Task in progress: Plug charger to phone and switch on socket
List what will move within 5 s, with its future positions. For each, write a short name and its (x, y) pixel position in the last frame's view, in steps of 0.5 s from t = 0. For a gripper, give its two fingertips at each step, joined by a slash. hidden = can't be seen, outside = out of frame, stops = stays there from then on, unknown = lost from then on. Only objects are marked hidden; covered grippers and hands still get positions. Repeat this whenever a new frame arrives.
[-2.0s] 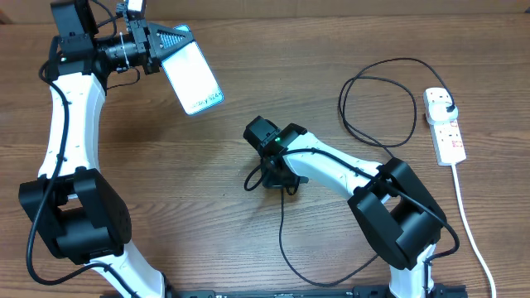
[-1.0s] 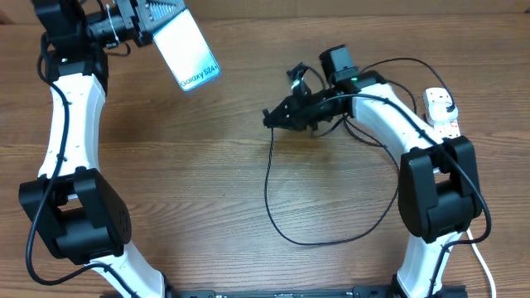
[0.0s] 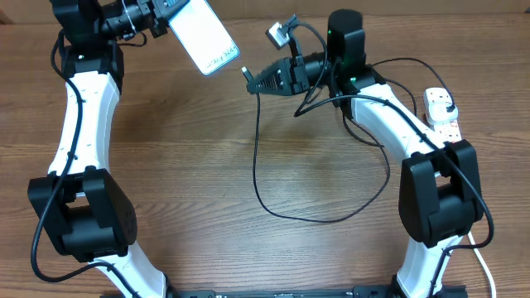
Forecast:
blue-screen smartphone: (200, 31) (200, 31) (200, 31) (200, 32) (201, 31) (202, 34) (205, 37) (203, 40) (185, 44) (181, 57) (219, 98)
black charger cable: (350, 130) (346, 129) (345, 129) (345, 129) (344, 129) (344, 129) (344, 130) (343, 131) (335, 132) (329, 136) (335, 148)
robot's left gripper: outside outside outside outside outside outside outside (210, 2)/(210, 2) (163, 5)/(163, 5) (169, 10)/(169, 10) (227, 80)/(227, 79)
robot's right gripper: (249, 88)/(249, 88) (234, 86)/(234, 86) (234, 85)/(234, 85) (234, 85)/(234, 85) (231, 87)/(231, 88) (231, 89)/(231, 89) (231, 89)/(231, 89) (231, 85)/(231, 89) (256, 60)/(256, 75) (285, 122)/(314, 143) (321, 116)/(358, 132)

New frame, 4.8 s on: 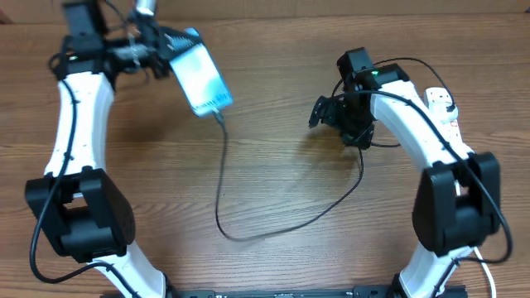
blue-screen smartphone: (198, 73) (251, 135) (262, 138) (260, 139) (262, 139) (265, 140) stops
black charger cable: (332, 141) (340, 158) stops
robot's left gripper: (203, 45)/(204, 45) (254, 107)/(254, 107) (267, 113)/(267, 113) (258, 116)/(262, 115) (257, 117)/(262, 115) (255, 118)/(263, 115) (253, 119)/(265, 114) (226, 119)/(247, 113) (146, 94)/(199, 87) (135, 103)/(191, 95) (135, 103)/(191, 96)
robot's right gripper: (314, 126)/(349, 142) (323, 114)/(360, 130) (324, 115)/(360, 131) (324, 115)/(361, 131) (324, 115)/(361, 131) (324, 115)/(361, 131) (324, 115)/(361, 131) (324, 115)/(361, 130) (323, 113)/(360, 129) (324, 114)/(361, 129) (416, 70)/(451, 95)

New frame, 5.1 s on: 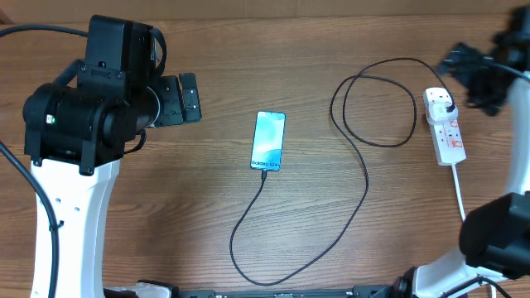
robot's right gripper: (441, 69)/(475, 97) (465, 78)/(498, 100) (445, 99)/(472, 119) (439, 100)/(464, 119) (439, 99)/(465, 118) (430, 105)/(455, 123) (431, 101)/(456, 119) (430, 102)/(454, 120) (430, 104)/(453, 122) (427, 103)/(450, 121) (428, 104)/(449, 125)

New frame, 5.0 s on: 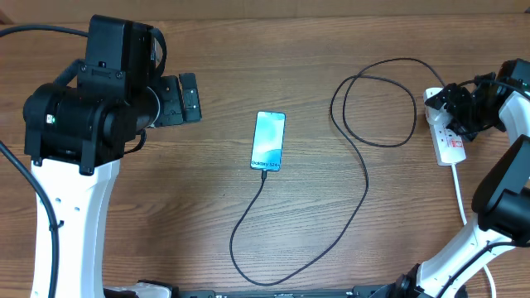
robot's left gripper: (135, 103)/(191, 96) (135, 103)/(190, 96) (134, 103)/(190, 96) (134, 103)/(190, 96) (134, 103)/(190, 96) (134, 103)/(190, 96) (126, 115)/(183, 107) (132, 125)/(182, 118) (121, 145)/(169, 145) (128, 166)/(171, 162) (135, 179)/(175, 171)
robot's right gripper: (428, 104)/(449, 125) (454, 100)/(478, 126) (480, 85)/(516, 118) stops

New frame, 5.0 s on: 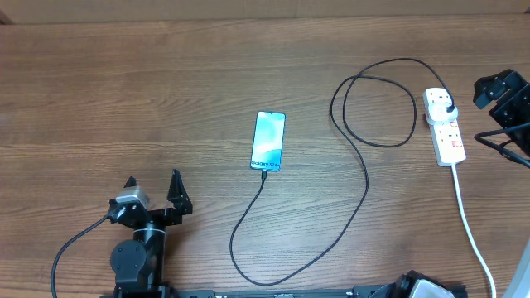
robot's right gripper: (480, 85)/(516, 118) (480, 85)/(516, 118) (480, 85)/(516, 118) (480, 85)/(516, 118) (480, 85)/(516, 118) (480, 85)/(516, 118) (480, 85)/(516, 117) (464, 65)/(503, 90) (398, 99)/(440, 96) (383, 151)/(423, 142) (380, 163)/(420, 158)

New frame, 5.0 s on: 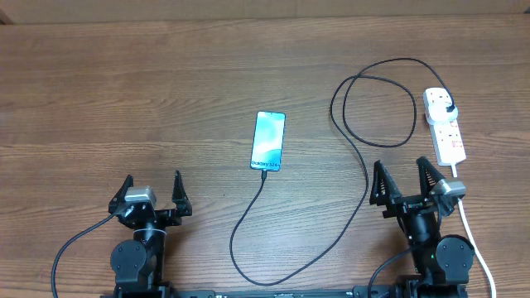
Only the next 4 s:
robot's right gripper: (380, 163)/(420, 158) (373, 170)/(415, 164) (372, 170)/(414, 163) (363, 176)/(407, 161) stops

